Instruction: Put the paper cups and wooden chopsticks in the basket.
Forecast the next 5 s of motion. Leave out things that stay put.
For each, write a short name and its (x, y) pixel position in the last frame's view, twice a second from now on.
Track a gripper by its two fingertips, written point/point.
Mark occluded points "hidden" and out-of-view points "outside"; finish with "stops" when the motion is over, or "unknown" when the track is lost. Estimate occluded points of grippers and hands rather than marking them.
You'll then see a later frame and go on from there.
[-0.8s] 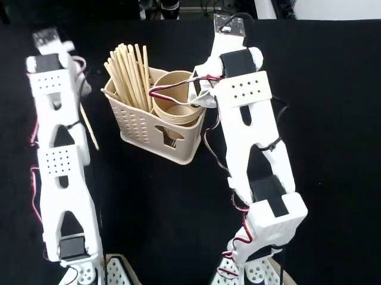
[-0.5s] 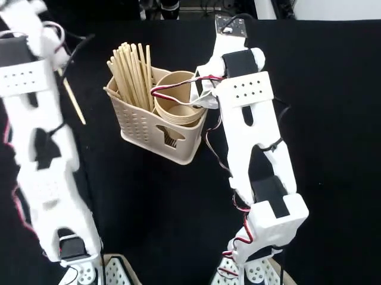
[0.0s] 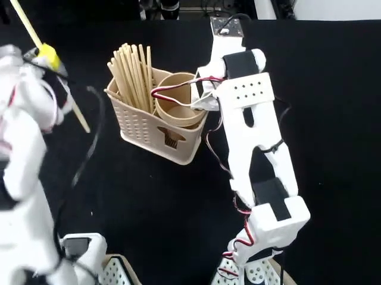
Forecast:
wooden chopstick: (49, 62) (57, 42) (85, 66) (113, 91) (128, 99) (133, 96) (138, 93) stops
beige plastic basket: (160, 116) (158, 117) (158, 117) (158, 117) (161, 117) (166, 117) (171, 117) stops
stack of paper cups: (181, 103) (179, 105) (179, 105) (179, 105) (181, 105) (185, 105) (188, 106) stops
bundle of wooden chopsticks: (137, 88) (135, 90) (135, 90) (135, 90) (139, 89) (145, 87) (152, 86) stops
left gripper: (36, 48)/(45, 44) (58, 46)/(70, 42) (77, 52)/(95, 49) (96, 58)/(119, 56) (92, 70)/(118, 67) (74, 85)/(100, 80) (56, 100)/(83, 93) (59, 123)/(80, 117) (75, 150)/(89, 148) (89, 172)/(97, 172) (90, 177)/(99, 177)
right gripper: (204, 105)/(213, 107) (202, 107)/(211, 109) (202, 107)/(210, 109) (202, 107)/(210, 109) (203, 114)/(219, 111) (205, 125)/(233, 116) (207, 137)/(247, 120) (223, 136)/(250, 126) (242, 146)/(252, 144) (252, 176)/(260, 176) (249, 180)/(257, 180)

